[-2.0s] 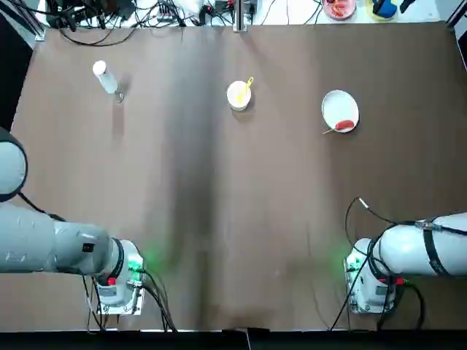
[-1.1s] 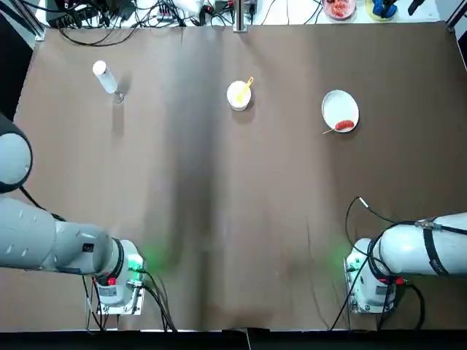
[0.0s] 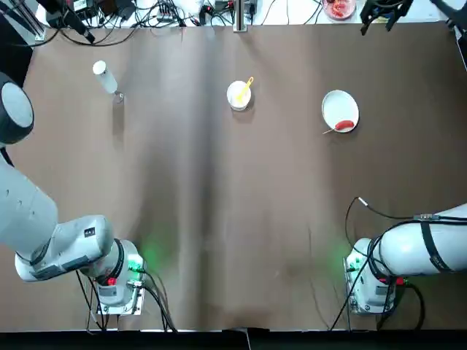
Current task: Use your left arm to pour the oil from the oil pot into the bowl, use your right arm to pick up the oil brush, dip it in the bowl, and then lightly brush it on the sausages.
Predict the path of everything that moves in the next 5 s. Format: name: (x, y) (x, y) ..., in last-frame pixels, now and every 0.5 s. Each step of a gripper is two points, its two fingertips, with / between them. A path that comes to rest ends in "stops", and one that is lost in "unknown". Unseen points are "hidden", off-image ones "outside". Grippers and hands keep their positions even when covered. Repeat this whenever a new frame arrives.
clear oil bottle with white cap: (108, 80) (108, 80) (108, 80) (108, 80) (108, 80) (108, 80) (108, 80) (110, 78) (114, 76) (127, 63) (149, 45)
left gripper: (95, 28)/(93, 42) (99, 33)/(98, 50) (90, 37)/(90, 60) (93, 49)/(92, 72) (99, 57)/(99, 80) (106, 63)/(107, 85) (112, 68)/(113, 89) (114, 67)/(116, 87) (118, 65)/(119, 84) (132, 55)/(133, 71) (155, 37)/(155, 54)
right gripper: (363, 34)/(388, 31) (348, 38)/(372, 33) (349, 37)/(373, 33) (355, 34)/(379, 32) (358, 33)/(382, 32) (358, 33)/(382, 32) (357, 33)/(381, 31) (353, 32)/(377, 30) stops

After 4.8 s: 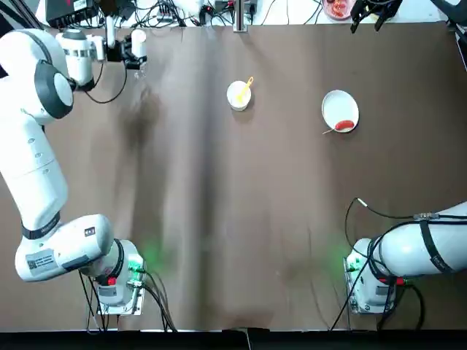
clear oil bottle with white cap: (140, 51) (162, 37) (191, 52) (211, 64) (215, 74) (218, 82) (223, 86) (224, 86) (214, 78) (201, 68) (177, 60)
left gripper: (145, 44)/(146, 60) (169, 30)/(170, 46) (194, 44)/(197, 62) (213, 57)/(217, 74) (217, 66)/(220, 84) (221, 74)/(223, 93) (224, 78)/(225, 95) (225, 78)/(226, 96) (216, 70)/(217, 88) (203, 60)/(206, 80) (180, 50)/(183, 72)
right gripper: (353, 33)/(377, 30) (349, 34)/(373, 31) (350, 33)/(374, 30) (350, 33)/(374, 30) (345, 35)/(368, 34) (337, 37)/(359, 39) (312, 42)/(332, 48) (288, 39)/(306, 47) (275, 47)/(289, 52) (264, 57)/(275, 60) (255, 67)/(264, 68)

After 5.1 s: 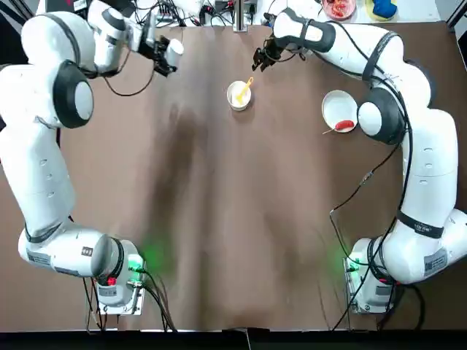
clear oil bottle with white cap: (169, 58) (145, 63) (134, 58) (116, 62) (111, 69) (109, 74) (106, 74) stops
left gripper: (172, 48)/(176, 70) (149, 54)/(150, 73) (138, 51)/(140, 68) (120, 54)/(122, 71) (114, 59)/(119, 76) (110, 64)/(116, 82) (103, 61)/(108, 84) (83, 52)/(86, 77) (98, 35)/(97, 55) (124, 27)/(123, 46) (142, 36)/(131, 40)
right gripper: (253, 70)/(262, 71) (252, 74)/(258, 74) (249, 78)/(254, 78) (249, 80)/(253, 81) (249, 81)/(252, 82) (249, 82)/(252, 83) (247, 86)/(251, 86) (247, 85)/(250, 85) (247, 84)/(251, 85) (247, 80)/(251, 81) (247, 79)/(251, 80)

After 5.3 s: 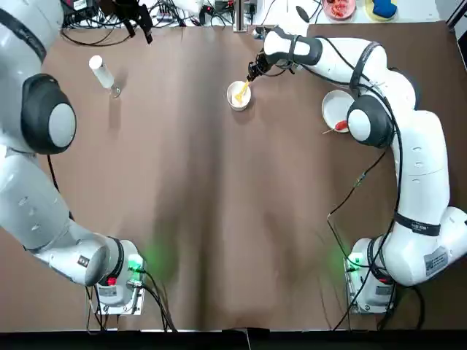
yellow oil brush: (243, 91) (243, 91) (243, 91) (243, 89) (248, 80) (279, 75) (330, 84) (343, 107) (342, 107) (342, 104) (348, 107)
left gripper: (150, 42)/(133, 36) (135, 31)/(118, 32) (120, 19)/(103, 27) (120, 19)/(103, 27) (115, 20)/(98, 27) (104, 26)/(74, 29) stops
right gripper: (247, 79)/(251, 80) (247, 79)/(251, 80) (247, 79)/(250, 79) (247, 74)/(250, 75) (252, 63)/(256, 64) (284, 56)/(287, 57) (332, 64)/(335, 64) (342, 87)/(345, 88) (341, 88)/(345, 88) (342, 86)/(346, 87) (348, 89)/(351, 89)

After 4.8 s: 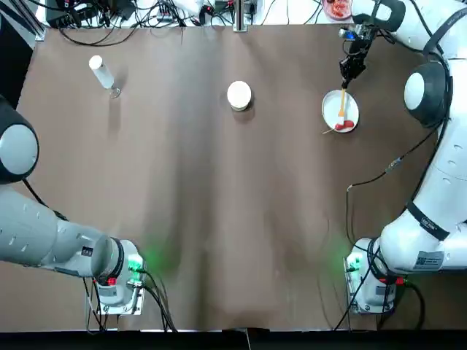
yellow oil brush: (342, 106) (356, 107) (352, 105) (338, 105) (334, 108) (349, 105) (341, 96) (290, 81) (257, 75) (246, 81) (246, 86)
right gripper: (342, 88)/(346, 89) (354, 89)/(358, 90) (349, 87)/(352, 87) (336, 87)/(339, 87) (332, 90)/(336, 90) (347, 87)/(350, 87) (339, 78)/(343, 78) (295, 62)/(298, 63) (265, 58)/(268, 59) (255, 64)/(258, 66) (253, 71)/(256, 73)

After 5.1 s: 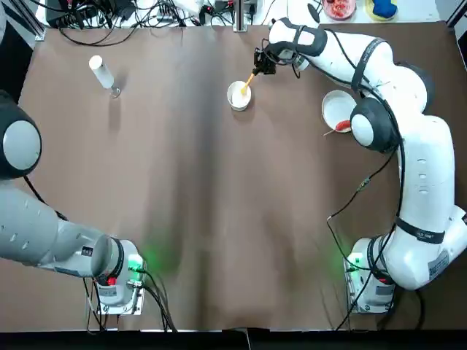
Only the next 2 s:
right gripper: (253, 72)/(256, 74) (250, 65)/(260, 74) (293, 49)/(307, 56) (338, 32)/(358, 37) (365, 19)/(389, 22)

